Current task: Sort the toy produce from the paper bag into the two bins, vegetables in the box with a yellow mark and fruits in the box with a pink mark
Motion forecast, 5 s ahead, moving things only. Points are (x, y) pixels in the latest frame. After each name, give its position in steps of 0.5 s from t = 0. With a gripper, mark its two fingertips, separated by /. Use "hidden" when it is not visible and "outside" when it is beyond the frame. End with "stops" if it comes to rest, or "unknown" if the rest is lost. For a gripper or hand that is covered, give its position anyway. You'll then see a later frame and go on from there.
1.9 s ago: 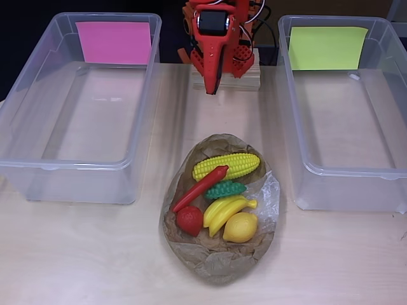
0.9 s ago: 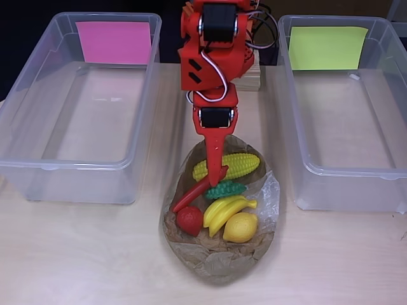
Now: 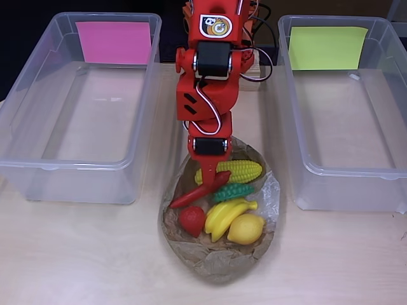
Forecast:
red toy chili pepper: (201, 190) (206, 184) (206, 184) (209, 175) (216, 144) (323, 60) (349, 65) (324, 100) (328, 106) stops
gripper: (207, 180)/(206, 181) (206, 163)/(206, 163) (206, 168)/(208, 195) (205, 184)/(205, 188) (211, 146)/(211, 149) (319, 67)/(318, 69) (357, 66)/(349, 71) (371, 70)/(358, 85) (345, 97)/(365, 100) (230, 178)/(225, 192) (204, 204)/(193, 233)

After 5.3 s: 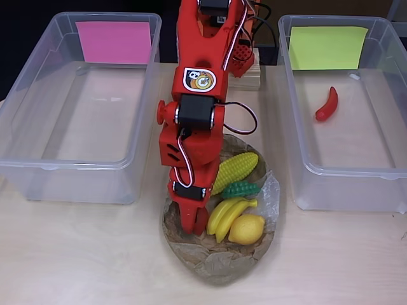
red toy strawberry: (196, 220) (201, 182) (177, 96) (99, 57) (97, 65) (107, 97) (103, 89) (103, 95) (103, 96) (106, 94) (106, 94)
gripper: (196, 211)/(190, 228) (209, 186)/(206, 198) (181, 95)/(170, 100) (107, 54)/(93, 56) (111, 62)/(90, 65) (114, 61)/(74, 70) (125, 48)/(76, 52) (235, 124)/(231, 156) (248, 158)/(242, 182) (243, 170)/(240, 197) (232, 179)/(230, 191)

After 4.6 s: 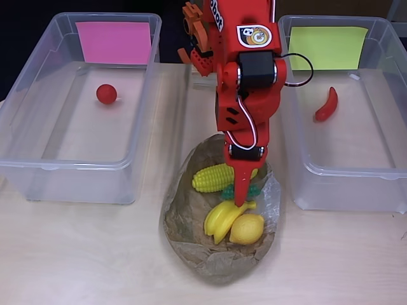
green bumpy toy vegetable: (241, 191) (248, 185) (251, 175) (290, 116) (348, 55) (321, 59) (317, 75) (312, 82) (310, 85) stops
gripper: (241, 172)/(239, 199) (231, 179)/(230, 183) (232, 167)/(232, 168) (267, 108)/(267, 109) (334, 48)/(333, 49) (322, 47)/(321, 48) (324, 59)/(315, 63) (325, 57)/(311, 64) (361, 87)/(367, 94) (242, 121)/(243, 123) (210, 154)/(214, 166)

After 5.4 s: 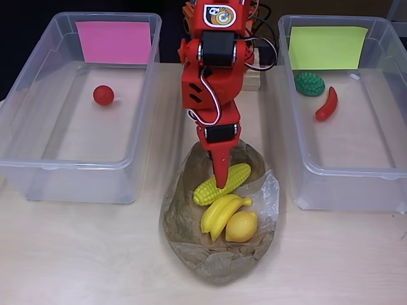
yellow toy corn cob: (222, 184) (225, 187) (225, 176) (269, 112) (318, 70) (318, 77) (305, 89) (299, 97) (301, 100) stops
yellow toy banana bunch: (221, 214) (215, 219) stops
gripper: (211, 161)/(216, 183) (223, 174)/(228, 193) (224, 173)/(226, 183) (253, 111)/(256, 115) (323, 69)/(321, 74) (332, 70)/(321, 74) (314, 89)/(299, 94) (323, 90)/(294, 103) (377, 87)/(380, 106) (281, 126)/(294, 138) (211, 161)/(217, 188)

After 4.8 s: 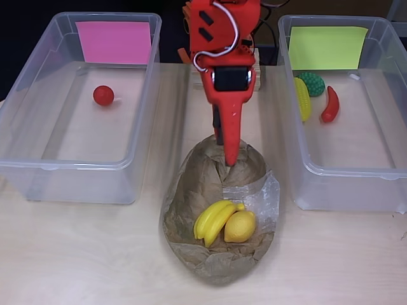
yellow toy banana bunch: (214, 220) (214, 220) (214, 220) (221, 195) (207, 146) (133, 90) (95, 106) (97, 115) (101, 118) stops
gripper: (222, 145)/(229, 165) (211, 186)/(219, 219) (208, 207)/(214, 234) (209, 193)/(211, 204) (201, 148)/(199, 155) (131, 77)/(121, 78) (89, 94)/(80, 93) (104, 109)/(92, 107) (105, 110)/(71, 103) (89, 101)/(46, 90) (178, 134)/(161, 134)

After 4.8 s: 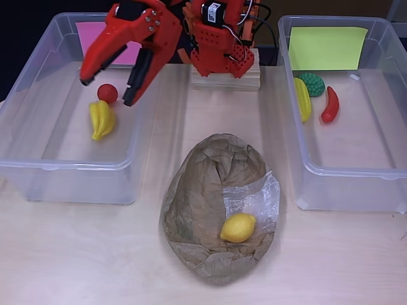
yellow toy lemon: (238, 227) (238, 227) (238, 227) (238, 221) (225, 201) (175, 130) (107, 66) (93, 51) (95, 51) (101, 66) (101, 69)
gripper: (124, 107)/(90, 94) (217, 169)/(211, 186) (236, 205)/(236, 234) (237, 212)/(237, 233) (228, 202)/(224, 215) (189, 135)/(178, 140) (113, 67)/(96, 62) (98, 37)/(86, 28) (105, 57)/(85, 39) (95, 49)/(69, 25) (101, 49)/(86, 38)

